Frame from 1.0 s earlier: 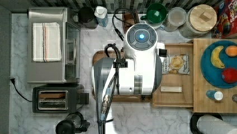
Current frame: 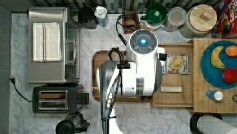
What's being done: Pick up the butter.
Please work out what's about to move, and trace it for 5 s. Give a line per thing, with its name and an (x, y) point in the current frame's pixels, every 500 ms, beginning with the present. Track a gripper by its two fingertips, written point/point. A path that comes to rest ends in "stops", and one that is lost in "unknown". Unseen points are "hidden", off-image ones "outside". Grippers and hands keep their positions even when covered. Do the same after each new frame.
gripper: (140, 64)/(138, 62) (150, 68)/(148, 65) (167, 71)/(164, 66) (177, 82)/(171, 69) (182, 81)/(175, 66) (184, 85)/(181, 69) (179, 95)/(178, 79) (176, 97)/(175, 82) (177, 98)/(176, 85) (176, 93)/(176, 88) (177, 91)/(177, 88)

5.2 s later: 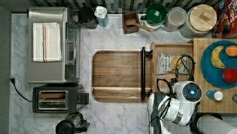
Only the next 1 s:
pale stick of butter: (171, 89) (173, 88) (176, 83)
gripper: (176, 91)/(175, 88) (177, 91)/(176, 89) (185, 83)/(183, 80)

